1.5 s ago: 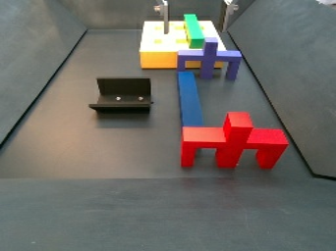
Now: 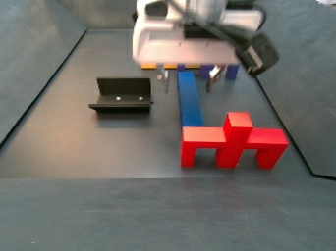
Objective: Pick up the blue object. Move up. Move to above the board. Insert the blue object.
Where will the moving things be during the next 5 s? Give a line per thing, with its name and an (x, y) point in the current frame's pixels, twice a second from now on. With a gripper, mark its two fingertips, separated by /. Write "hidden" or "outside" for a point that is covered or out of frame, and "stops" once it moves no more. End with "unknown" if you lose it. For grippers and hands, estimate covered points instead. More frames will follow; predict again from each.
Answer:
long blue bar: (190, 106) (190, 106) (190, 106) (191, 106) (193, 105) (194, 104) (193, 103) (193, 102) (199, 65) (205, 28) hidden
gripper: (167, 91)/(205, 91) (167, 98)/(205, 97) (170, 100)/(207, 98) (172, 104)/(209, 102) (179, 103)/(202, 102) (183, 104)/(200, 103) (182, 100)/(199, 99) (182, 100)/(199, 99) (183, 81)/(201, 80) (190, 2)/(214, 1) outside

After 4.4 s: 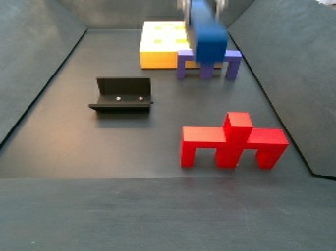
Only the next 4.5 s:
long blue bar: (205, 28) hidden hidden hidden hidden hidden hidden (164, 9) (166, 17) (169, 26)
gripper: (188, 26)/(210, 25) outside outside outside outside outside outside (155, 6)/(168, 7) (158, 24)/(171, 24) (162, 26)/(174, 26)

